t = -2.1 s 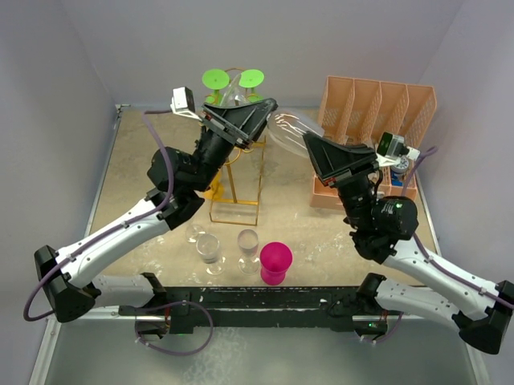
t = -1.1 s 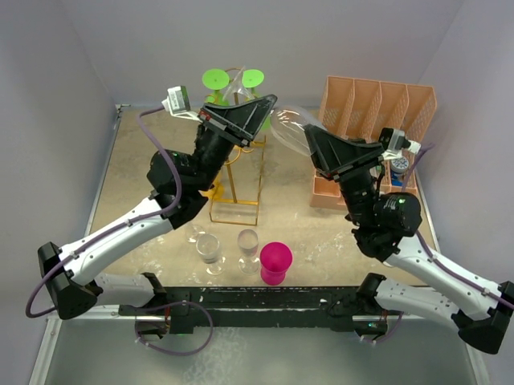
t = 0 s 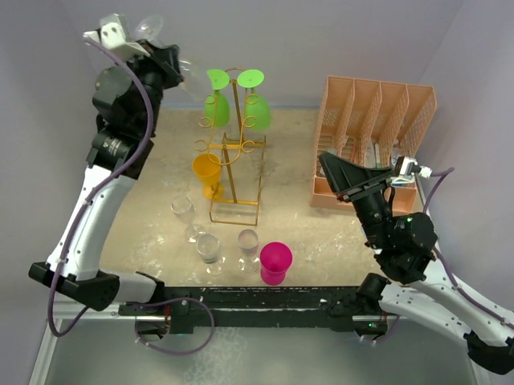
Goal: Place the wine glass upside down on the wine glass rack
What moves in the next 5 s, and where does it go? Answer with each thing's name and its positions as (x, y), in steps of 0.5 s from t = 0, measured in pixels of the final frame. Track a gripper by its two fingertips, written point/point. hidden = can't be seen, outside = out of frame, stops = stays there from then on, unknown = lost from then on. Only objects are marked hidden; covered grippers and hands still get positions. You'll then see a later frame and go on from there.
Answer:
clear wine glass: (180, 66) (156, 89) (174, 105) (187, 111) (197, 115) (202, 118) (206, 117) (209, 118) (212, 118) stops
robot's left gripper: (173, 46)/(174, 46) (150, 74)/(151, 74) (176, 92)/(177, 93) (191, 100)/(192, 100) (202, 102)/(203, 103) (204, 110)/(205, 111) (208, 108)/(209, 109) (211, 107)/(211, 108) (213, 107)/(214, 108) (216, 108)/(217, 109) (213, 108)/(219, 116)
robot's right gripper: (322, 152)/(319, 153) (330, 163)/(327, 165) (327, 165)/(325, 167) (322, 166)/(321, 168) (318, 166)/(318, 169) (319, 165)/(318, 168) (317, 166)/(317, 168) (317, 166)/(316, 167) stops

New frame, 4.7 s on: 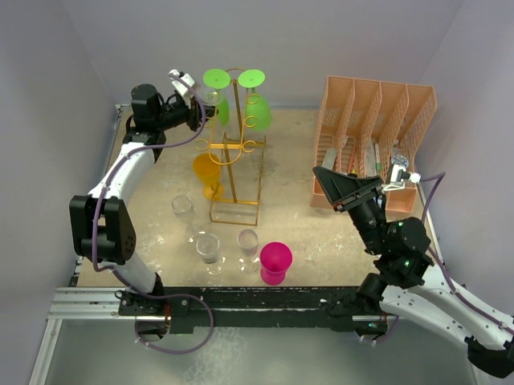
orange wine glass: (209, 174) (209, 174) (209, 174) (209, 174) (209, 174) (206, 175) (193, 170) (164, 149) (151, 103) (202, 69) (264, 76)
robot's left gripper: (216, 108)/(218, 110) (210, 106)/(218, 115) (191, 110)/(205, 121) (161, 145)/(178, 144) (183, 168)/(195, 164) (195, 170)/(198, 169) (174, 170)/(175, 170) (154, 159)/(154, 158) (107, 114)/(108, 113) (158, 54)/(158, 54) (243, 75)/(243, 75)
robot's right gripper: (313, 166)/(314, 168) (313, 166)/(313, 168) (313, 173)/(316, 177) (314, 178)/(318, 184) (316, 178)/(321, 185) (317, 178)/(325, 186) (319, 179)/(328, 186) (315, 179)/(323, 187) (302, 166)/(308, 170) (301, 124)/(296, 127) (312, 100)/(304, 109)

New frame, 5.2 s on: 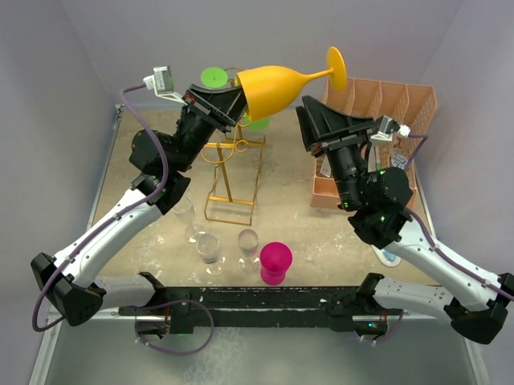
orange wine glass: (284, 87) (282, 98) (278, 110) (280, 117) (284, 128) (294, 150) (286, 162) (277, 164) (271, 164) (271, 155) (278, 133)
robot's left gripper: (256, 83)/(256, 83) (254, 94)/(255, 94) (251, 108)/(251, 108) (251, 116)/(252, 117) (225, 125)/(233, 130) (228, 130)/(237, 131) (262, 138)/(267, 135) (257, 136)/(262, 132) (263, 138)/(264, 137) (262, 131)/(263, 131) (276, 107)/(276, 107)
robot's right gripper: (306, 96)/(300, 105) (314, 94)/(305, 100) (297, 97)/(294, 101) (298, 97)/(298, 98) (314, 99)/(314, 99) (309, 129)/(310, 129) (284, 144)/(285, 144) (274, 149)/(274, 149) (265, 152)/(265, 152) (260, 161)/(274, 146) (293, 170)/(312, 154)

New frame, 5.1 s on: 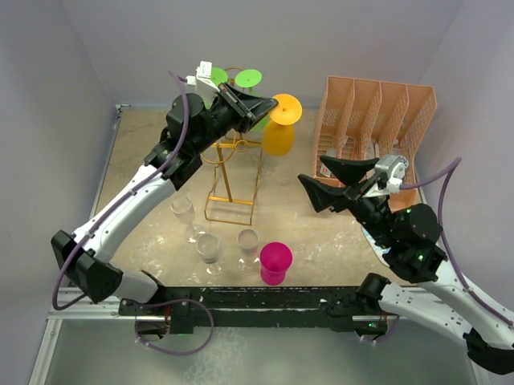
orange wine glass: (280, 128) (269, 109) (265, 111) (260, 115) (252, 117) (249, 117) (247, 119) (249, 121) stops
robot's left gripper: (275, 101)/(275, 101) (263, 82)/(263, 82) (260, 84)/(261, 84) (256, 87)/(256, 86) (247, 89)/(247, 88) (243, 89)/(243, 89) (240, 91)/(241, 91) (232, 100)/(235, 97) (220, 101)/(225, 95) (185, 131)/(195, 128) (156, 163)/(168, 159)
robot's right gripper: (298, 174)/(317, 156) (299, 178)/(316, 159) (313, 178)/(329, 160) (314, 176)/(331, 160) (314, 176)/(331, 159) (314, 176)/(331, 159) (311, 176)/(328, 160) (309, 173)/(326, 159) (302, 168)/(319, 165) (283, 172)/(301, 169) (253, 223)/(267, 215)

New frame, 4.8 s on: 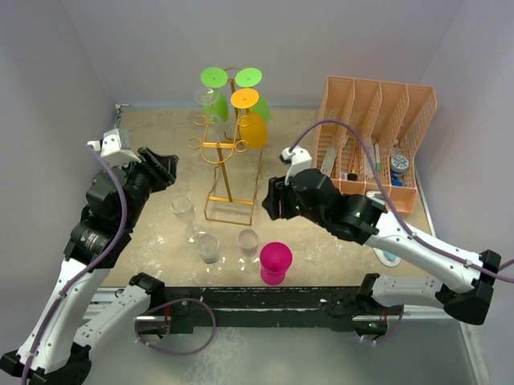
clear champagne flute: (248, 249) (248, 249) (247, 246) (254, 223) (289, 190) (326, 158) (335, 136) (316, 136) (295, 136) (279, 137) (271, 138)
robot's left gripper: (164, 159)/(175, 156) (155, 163)/(166, 159) (153, 165)/(164, 160) (152, 166)/(174, 158) (177, 155)/(196, 151) (211, 125)/(218, 121) (277, 142)/(284, 139) (275, 116)/(279, 108) (256, 100)/(255, 97) (248, 100)/(247, 99) (244, 97)/(244, 97)
robot's right gripper: (263, 203)/(278, 197) (246, 237)/(257, 229) (253, 231)/(255, 229) (263, 212)/(265, 211) (312, 188)/(314, 189) (353, 167)/(354, 168) (361, 151)/(362, 152) (338, 145)/(339, 145) (315, 147)/(316, 147) (307, 156)/(308, 156) (309, 170)/(315, 168)

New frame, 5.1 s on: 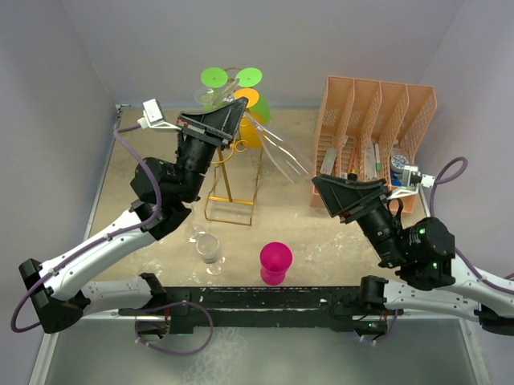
clear champagne flute: (270, 139) (270, 159) (275, 182) (273, 192) (273, 191) (269, 177) (260, 157) (257, 145) (255, 143) (252, 142) (251, 146)
robot's left gripper: (243, 98)/(244, 97) (256, 115)/(258, 116) (284, 151)/(285, 152) (287, 164)/(287, 166) (285, 165)/(286, 168) (232, 147)/(243, 154) (164, 155)/(178, 156) (152, 166)/(167, 165) stops
robot's right gripper: (311, 177)/(318, 174) (305, 177)/(315, 168) (265, 188)/(278, 175) (265, 183)/(272, 177) (263, 179)/(265, 177) (273, 164)/(277, 163) (263, 137)/(267, 136) (257, 131)/(260, 129) (251, 131)/(253, 129) (247, 129)/(250, 126) (243, 133)/(246, 130)

